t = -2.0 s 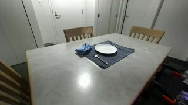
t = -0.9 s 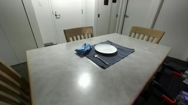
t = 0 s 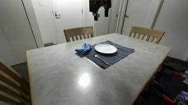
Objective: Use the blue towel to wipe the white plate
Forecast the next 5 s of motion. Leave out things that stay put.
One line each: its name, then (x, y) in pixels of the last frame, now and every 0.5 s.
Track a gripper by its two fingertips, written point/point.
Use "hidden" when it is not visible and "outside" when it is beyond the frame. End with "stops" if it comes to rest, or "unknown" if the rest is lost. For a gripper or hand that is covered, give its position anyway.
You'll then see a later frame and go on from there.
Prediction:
gripper: (105, 16)/(96, 20) (104, 28)/(93, 32) (98, 34)/(87, 36) (96, 37)/(85, 38) (95, 45)/(83, 46) (93, 49)/(83, 47) (89, 48)/(80, 46) (88, 51)/(79, 49) (88, 47)/(79, 45) (89, 49)/(79, 47) (88, 50)/(82, 49)

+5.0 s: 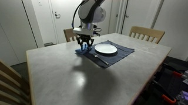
blue towel: (84, 50) (86, 46) (88, 43) (93, 39) (98, 43) (104, 48) (108, 51) (110, 54) (110, 54) (108, 52) (107, 51)
gripper: (88, 50)/(82, 49) (86, 47)/(85, 47) (88, 42)/(87, 42) (93, 36)/(92, 36) (98, 39)/(98, 39) (105, 46)/(104, 47) (111, 51)/(110, 51) (112, 54)/(111, 54) (112, 55)/(111, 55) (109, 51)/(108, 51) (107, 51)/(106, 51)

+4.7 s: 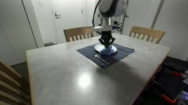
blue towel: (107, 51) (106, 50) (106, 50) (105, 49) (103, 48) (102, 47) (103, 46) (105, 47) (107, 49) stops
gripper: (108, 50)/(107, 50) (106, 51)/(106, 51) (105, 51)/(105, 51) (105, 49)/(104, 49) (103, 49)/(103, 48) (101, 47)/(100, 47) (102, 47)/(101, 46) (105, 47)/(104, 47) (109, 49)/(108, 49) (107, 51)/(106, 51) (105, 50)/(104, 50)

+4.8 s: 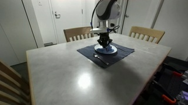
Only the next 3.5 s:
blue towel: (106, 50) (106, 49) (107, 48) (107, 48) (105, 49) (100, 47) (90, 44) (84, 43)
gripper: (106, 51)/(105, 51) (103, 49)/(103, 49) (105, 48)/(105, 48) (109, 50)/(108, 50) (107, 52)/(106, 52) (100, 48)/(99, 48) (89, 39)/(89, 39) (83, 44)/(82, 44)

